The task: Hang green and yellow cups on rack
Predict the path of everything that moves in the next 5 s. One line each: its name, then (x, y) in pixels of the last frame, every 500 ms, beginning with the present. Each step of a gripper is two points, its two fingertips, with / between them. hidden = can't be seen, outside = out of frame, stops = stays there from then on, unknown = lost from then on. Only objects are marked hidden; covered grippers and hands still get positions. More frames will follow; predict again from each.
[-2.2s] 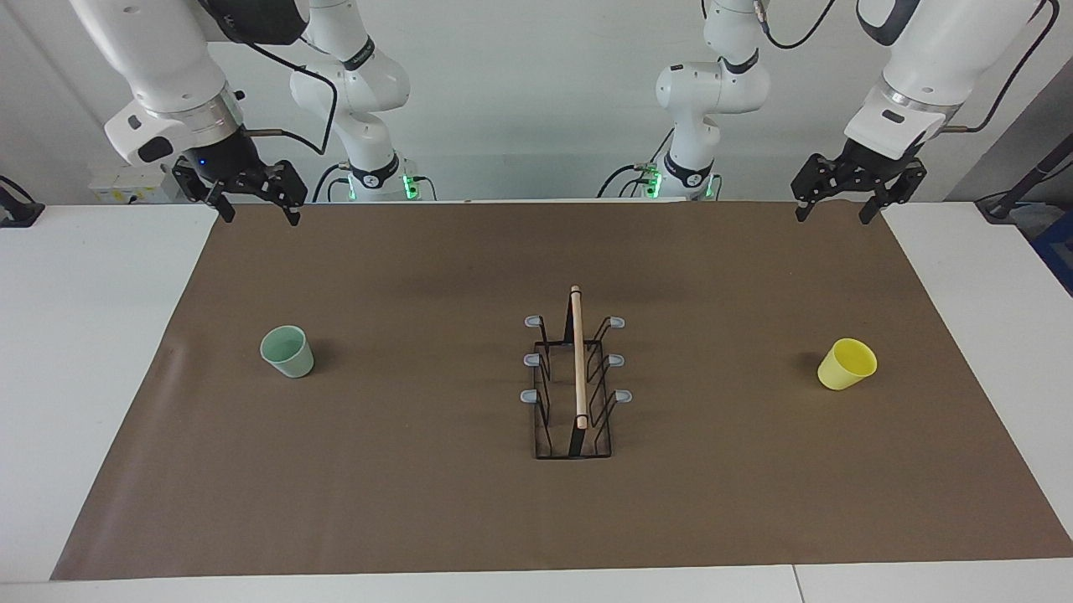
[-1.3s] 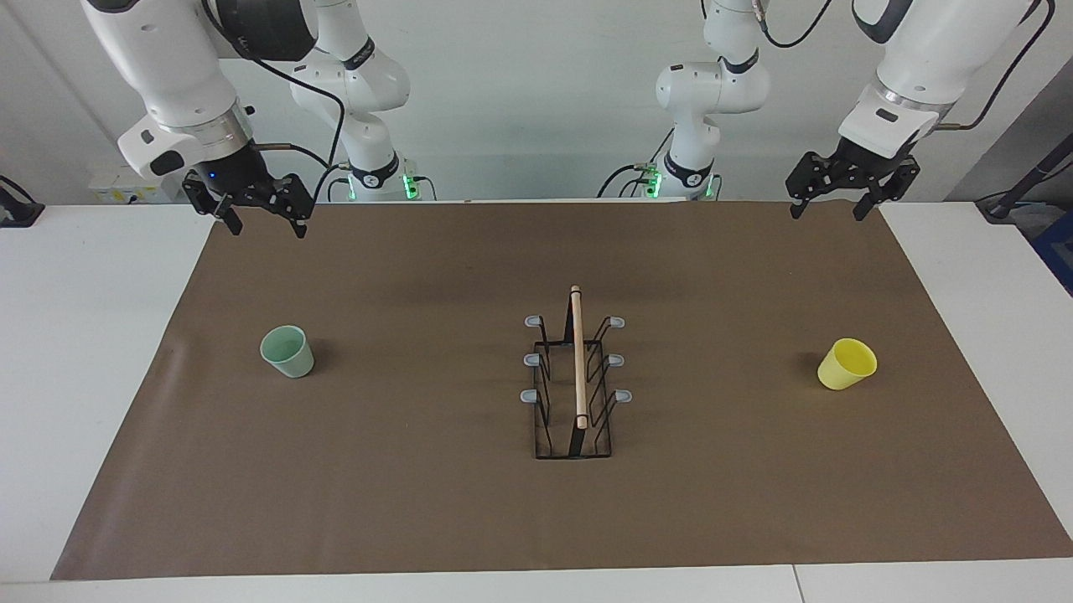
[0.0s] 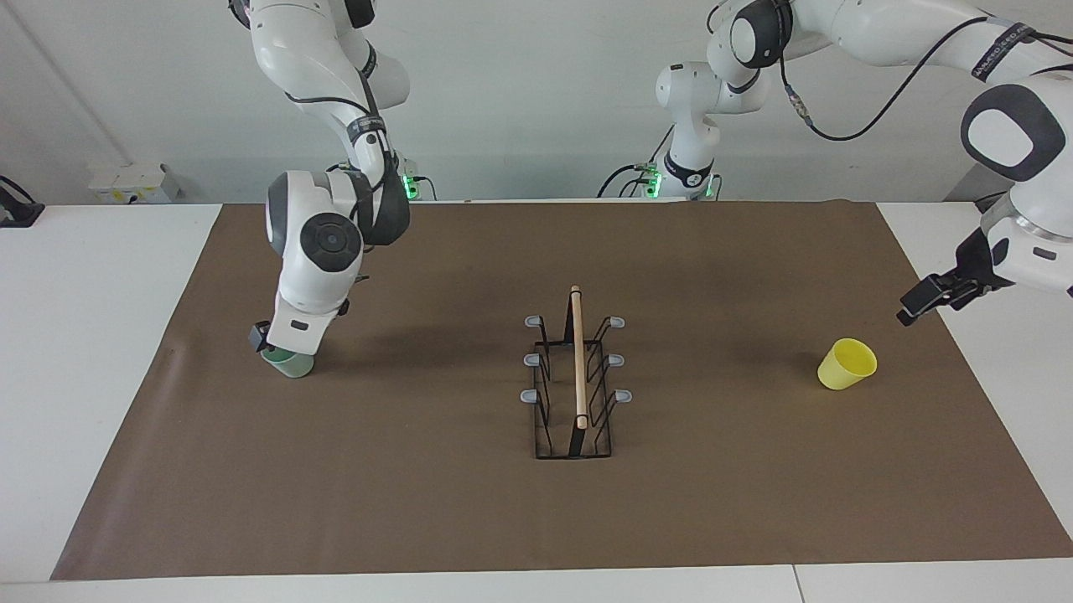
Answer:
green cup: (287, 350) (287, 350) (287, 350) (287, 350) (285, 349) (284, 337) (308, 314) (365, 296) (413, 293) (431, 284) (473, 276)
yellow cup: (847, 363) (847, 363) (847, 363) (847, 363) (847, 363) (847, 363) (847, 363) (847, 364) (845, 366) (852, 364) (875, 355)
robot's left gripper: (919, 338)/(965, 321) (949, 368)/(967, 340) (947, 382)/(940, 348) (914, 383)/(887, 346) (888, 368)/(853, 334) (871, 372)/(831, 342) (867, 379)/(825, 351) (866, 386)/(822, 360) (854, 394)/(809, 368) (852, 392)/(822, 376) (891, 381)/(857, 364)
robot's right gripper: (276, 353)/(318, 326) (300, 370)/(317, 331) (299, 372)/(307, 332) (290, 373)/(297, 333) (280, 372)/(284, 340) (278, 364)/(288, 335) (285, 329)/(302, 300) (350, 310)/(372, 282) (412, 316)/(433, 285) (434, 298)/(455, 266) (489, 295)/(512, 263)

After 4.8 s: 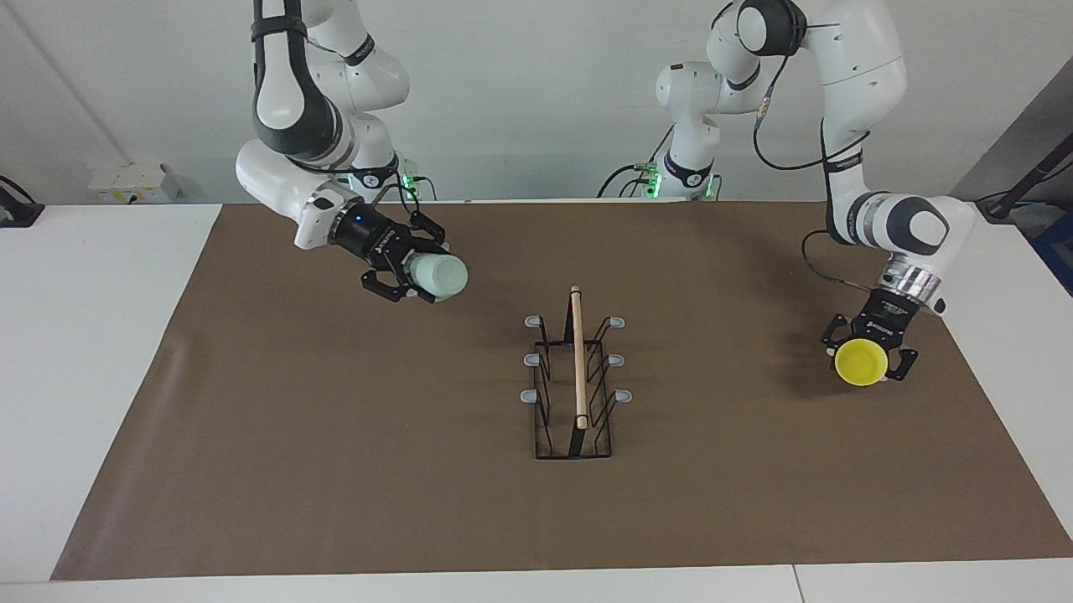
green cup: (438, 275) (509, 278) (524, 284) (535, 295) (528, 303) (531, 306) (534, 310) (535, 329) stops
yellow cup: (860, 362) (889, 348) (872, 336) (851, 322) (850, 301) (839, 290) (821, 288) (794, 282) (749, 265) (710, 262) (675, 268)
robot's left gripper: (878, 385)/(845, 369) (902, 381)/(867, 363) (889, 371)/(857, 350) (872, 358)/(847, 337) (876, 337)/(856, 316) (867, 324)/(854, 304) (841, 319)/(835, 298) (818, 305)/(815, 284) (785, 284)/(786, 262) (723, 283)/(728, 261) (686, 303)/(694, 281)
robot's right gripper: (451, 298)/(475, 267) (508, 298)/(532, 267) (524, 304)/(545, 273) (538, 315)/(557, 284) (530, 322)/(550, 292) (532, 325)/(552, 295) (535, 330)/(555, 301) (526, 336)/(553, 296) (489, 349)/(522, 310) (389, 359)/(426, 321) (313, 369)/(350, 328)

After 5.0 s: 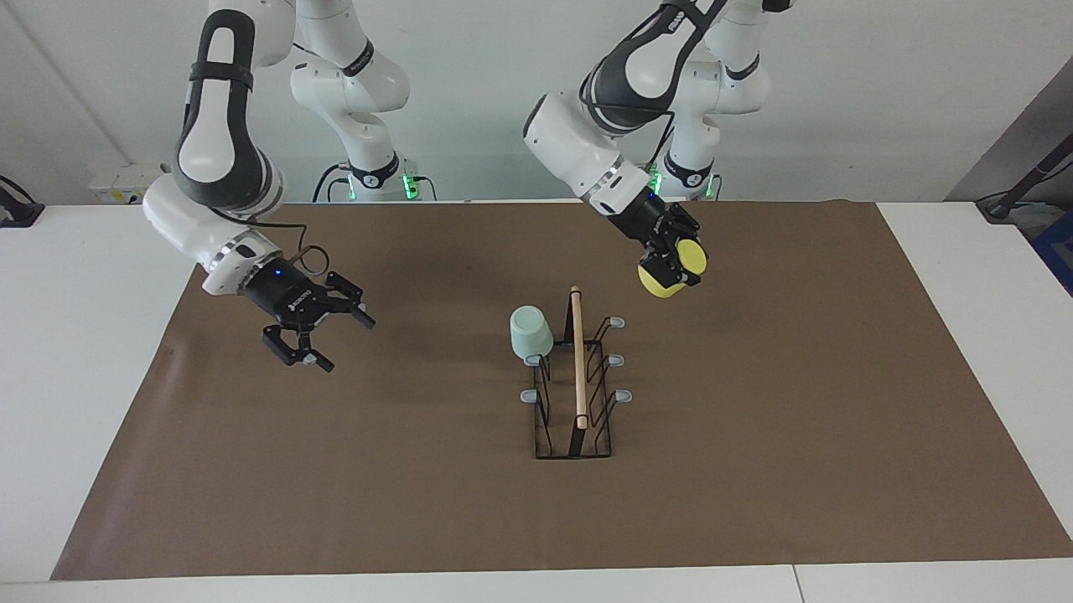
yellow cup: (672, 268) (633, 308) (622, 311) (612, 313) (612, 328) stops
robot's left gripper: (683, 306)/(692, 284) (662, 327)/(671, 305) (645, 332)/(655, 310) (632, 332)/(645, 307) (624, 310)/(645, 274) (672, 301)/(706, 262) (729, 283)/(779, 258) (788, 265)/(846, 262) (817, 245)/(876, 247) (806, 217)/(865, 220) (801, 204)/(859, 208)
robot's right gripper: (308, 370)/(346, 329) (251, 376)/(302, 340) (259, 348)/(317, 327) (252, 267)/(314, 265) (241, 213)/(303, 214) (233, 217)/(294, 218) (225, 216)/(286, 217) (245, 218)/(307, 216) stops

